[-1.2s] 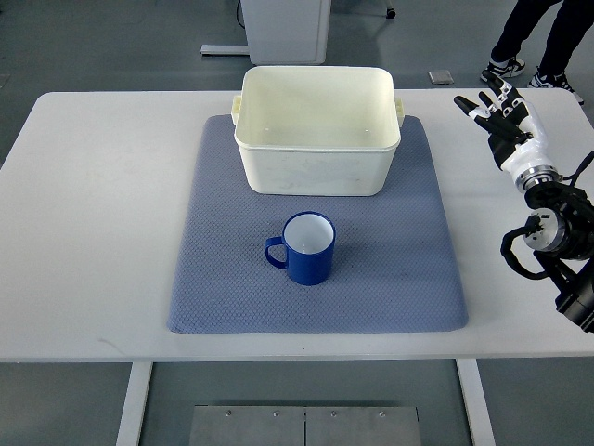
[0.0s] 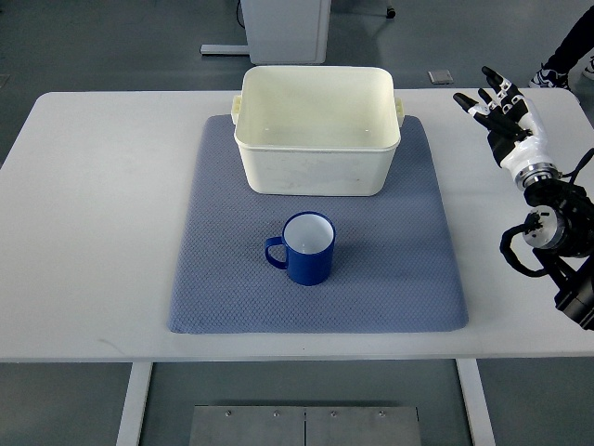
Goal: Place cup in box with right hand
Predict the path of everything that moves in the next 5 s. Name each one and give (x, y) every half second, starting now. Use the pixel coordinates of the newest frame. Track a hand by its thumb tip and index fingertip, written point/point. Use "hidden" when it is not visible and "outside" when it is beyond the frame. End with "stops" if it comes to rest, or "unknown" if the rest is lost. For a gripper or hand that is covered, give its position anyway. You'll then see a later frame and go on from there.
right robot hand: (454, 96)/(483, 68) (455, 91)/(484, 63) (454, 86)/(483, 58) (440, 62)/(467, 23) (376, 75)/(390, 6) (317, 140)/(311, 44) (294, 209)/(275, 109) (300, 240)/(284, 150) (306, 255)/(294, 172) (307, 266)/(297, 187) (307, 274)/(301, 198)

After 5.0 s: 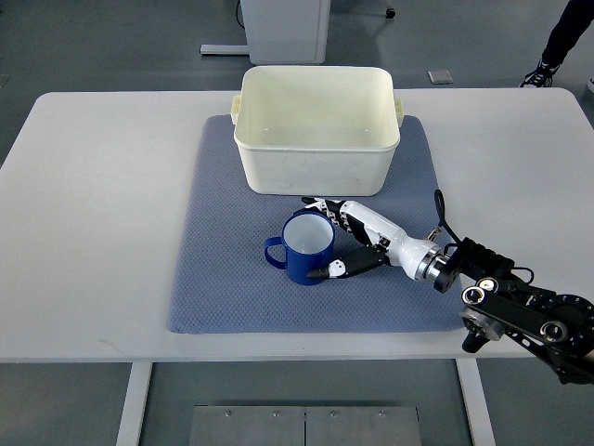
blue mug: (307, 248) (306, 243) (319, 214) (333, 184) (345, 95) (332, 72) (312, 109) (294, 134) (287, 143) (293, 134) (290, 145)
right robot hand: (307, 274)/(302, 199) (303, 270)/(302, 208) (317, 242)/(321, 176) (330, 215)/(340, 143) (336, 124)/(358, 51) (320, 94)/(347, 33) (307, 123)/(327, 66) (305, 131)/(314, 72) (316, 127)/(319, 65) (369, 100)/(380, 42) (428, 86)/(449, 43)

